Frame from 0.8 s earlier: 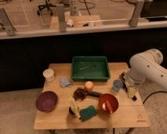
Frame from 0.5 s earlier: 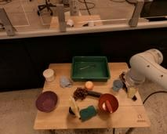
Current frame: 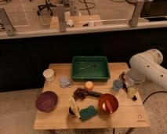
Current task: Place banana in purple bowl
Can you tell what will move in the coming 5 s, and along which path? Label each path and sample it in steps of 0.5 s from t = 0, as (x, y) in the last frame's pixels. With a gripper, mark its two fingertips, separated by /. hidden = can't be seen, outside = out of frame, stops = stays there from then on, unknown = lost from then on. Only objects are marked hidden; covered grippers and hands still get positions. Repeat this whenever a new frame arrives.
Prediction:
robot's right gripper: (129, 97)/(124, 78) (129, 97)/(124, 78) (129, 97)/(124, 78) (129, 97)/(124, 78) (125, 98)/(118, 79) (107, 102)/(96, 84) (94, 107)/(78, 93) (93, 108)/(76, 94) (86, 107)/(67, 99) (84, 106)/(64, 102) (82, 108)/(64, 106)

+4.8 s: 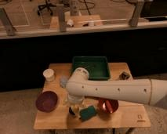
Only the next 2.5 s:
yellow banana: (75, 107) (74, 108) (74, 108) (65, 106) (55, 104) (46, 102)
robot's right gripper: (83, 107)/(63, 105) (79, 109)/(67, 108) (74, 108)/(72, 108) (68, 104)/(66, 104) (53, 103)/(51, 103) (51, 103)/(41, 103)

